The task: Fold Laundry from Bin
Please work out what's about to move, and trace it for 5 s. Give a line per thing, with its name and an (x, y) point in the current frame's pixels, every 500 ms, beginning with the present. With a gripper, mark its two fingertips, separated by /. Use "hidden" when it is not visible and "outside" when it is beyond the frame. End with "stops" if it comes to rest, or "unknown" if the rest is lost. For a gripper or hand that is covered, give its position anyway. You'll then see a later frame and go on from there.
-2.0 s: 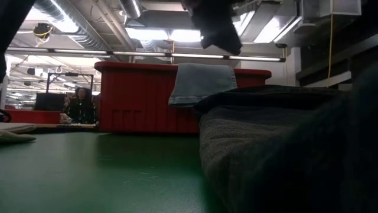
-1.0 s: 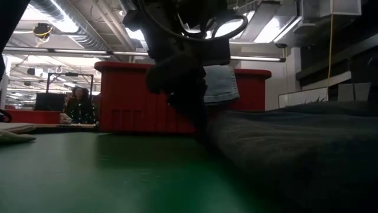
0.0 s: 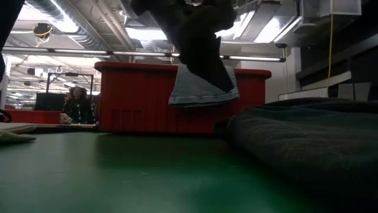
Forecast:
dark blue jeans: (316, 142) (316, 142) (319, 142) (306, 142) (294, 142) (286, 142) (286, 142) (286, 142) (286, 142) (288, 142) (295, 143)
left gripper: (231, 91)/(227, 92) (249, 91)/(244, 91) (257, 131)/(251, 129) (231, 117)/(226, 116) (206, 103)/(202, 103) (199, 89)/(195, 89) (211, 79)/(207, 80) (212, 78)/(208, 80) (213, 77)/(209, 79) (214, 76)/(210, 78) (216, 75)/(211, 77)
right gripper: outside outside outside outside outside (338, 66)/(353, 69) (341, 73)/(356, 76) (345, 92)/(360, 95) (351, 114)/(364, 117) (356, 119)/(366, 122) (360, 114)/(369, 117)

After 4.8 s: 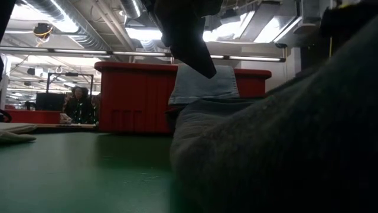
dark blue jeans: (291, 142) (301, 145) (303, 146) (305, 147) (307, 148) (307, 148) (307, 148) (307, 148) (307, 148) (298, 142) (286, 135)
left gripper: (215, 76)/(210, 78) (217, 74)/(213, 76) (226, 93)/(220, 93) (234, 112)/(226, 110) (242, 131)/(233, 127) (258, 111)/(250, 110) (275, 91)/(266, 92) (269, 99)/(261, 99) (249, 125)/(241, 123) (231, 115)/(224, 114) (213, 97)/(208, 96)
right gripper: (357, 115)/(366, 118) (363, 112)/(372, 115) (363, 115)/(372, 118) (363, 118)/(373, 121) (363, 121)/(373, 124) (359, 106)/(372, 109) (355, 92)/(370, 95) outside outside outside outside

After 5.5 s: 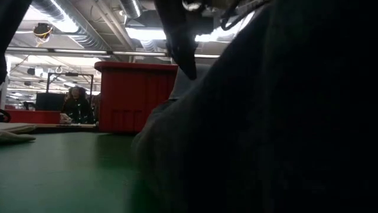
dark blue jeans: (275, 127) (275, 127) (275, 127) (195, 112) stops
left gripper: (196, 79)/(192, 79) (219, 76)/(215, 77) (198, 115)/(193, 113) outside outside outside outside outside outside outside outside

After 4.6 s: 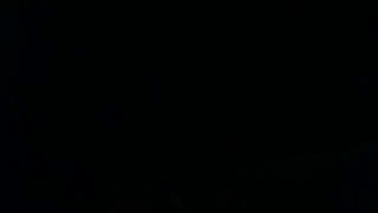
dark blue jeans: (195, 112) (195, 112) (195, 112) (195, 112) (195, 112) (195, 110) (193, 97) (192, 95) (192, 95) (213, 104) (221, 105)
left gripper: outside outside outside outside outside outside outside outside outside (38, 154)/(24, 157) (62, 154)/(50, 157)

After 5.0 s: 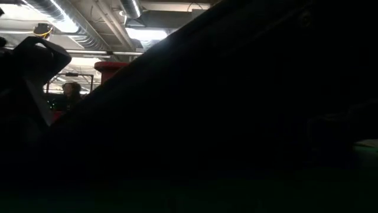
dark blue jeans: (221, 105) (221, 108) (224, 80) (242, 80) (256, 81) (264, 90) (269, 112) (270, 118) (270, 118) (269, 116) (269, 114)
left gripper: (62, 154)/(50, 157) (35, 130)/(28, 133) outside outside outside (192, 26)/(188, 25) (210, 85)/(205, 83) (213, 102)/(208, 99) (217, 102)/(210, 99) (217, 87)/(210, 86) (216, 72)/(210, 72)
right gripper: outside outside outside outside outside outside (351, 77)/(357, 79) (343, 98)/(350, 99) (343, 98)/(351, 99) (338, 86)/(350, 88) (332, 74)/(349, 77)

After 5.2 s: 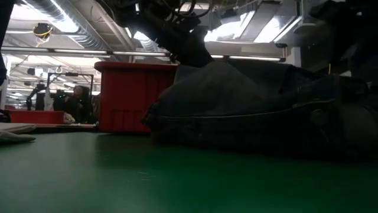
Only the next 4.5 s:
dark blue jeans: (269, 112) (264, 115) (263, 117) (259, 120) (248, 122) (230, 122) (213, 122) (215, 123) (219, 123) (219, 123)
left gripper: (216, 65)/(210, 66) (211, 57)/(202, 60) (203, 65)/(197, 73) (181, 102)/(177, 102) (169, 111)/(165, 107) (170, 84)/(166, 83) (172, 59)/(167, 62) (184, 93)/(175, 99) (181, 122)/(170, 121) (174, 120)/(164, 118)
right gripper: (330, 68)/(348, 72) (287, 44)/(301, 49) (262, 66)/(275, 77) (272, 118)/(298, 125) (278, 128)/(308, 132) (272, 85)/(298, 89) (265, 47)/(286, 52) (266, 93)/(283, 100) (275, 121)/(296, 124) (275, 118)/(297, 121)

